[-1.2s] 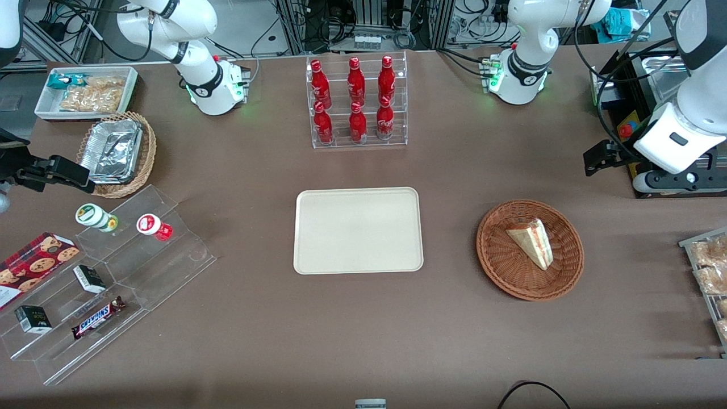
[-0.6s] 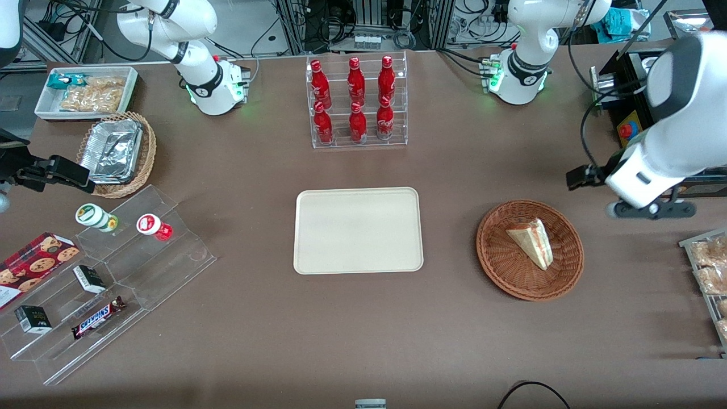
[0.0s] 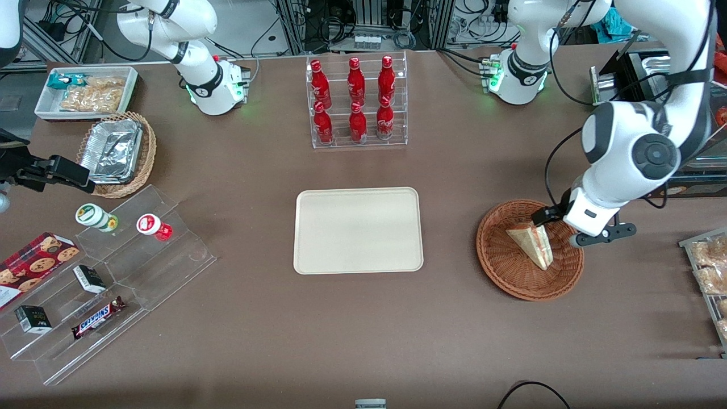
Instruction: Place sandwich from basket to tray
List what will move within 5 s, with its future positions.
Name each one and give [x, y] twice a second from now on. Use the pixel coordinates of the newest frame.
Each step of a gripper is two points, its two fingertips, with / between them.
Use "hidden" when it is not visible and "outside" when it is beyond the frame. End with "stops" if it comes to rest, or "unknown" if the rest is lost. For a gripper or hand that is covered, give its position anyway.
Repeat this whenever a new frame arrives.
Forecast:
wrapped triangular sandwich: [533, 242] [533, 242] [533, 242] [521, 241] [471, 243] [404, 242] [368, 233] [361, 230] stops
gripper: [538, 224]/[571, 216] [530, 240]/[550, 220] [523, 244]/[536, 226] [526, 230]/[531, 226] [471, 227]/[477, 226] [398, 229]/[403, 227] [360, 220]/[365, 219] [358, 220]/[365, 218] [345, 221]/[373, 215] [385, 226]/[418, 214] [449, 219]/[484, 211]

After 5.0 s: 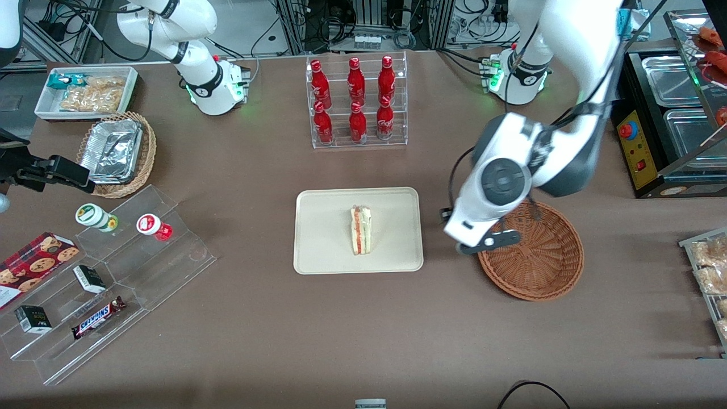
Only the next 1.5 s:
gripper: [448, 219]/[483, 211] [512, 184]/[550, 181] [580, 163]/[624, 164] unknown

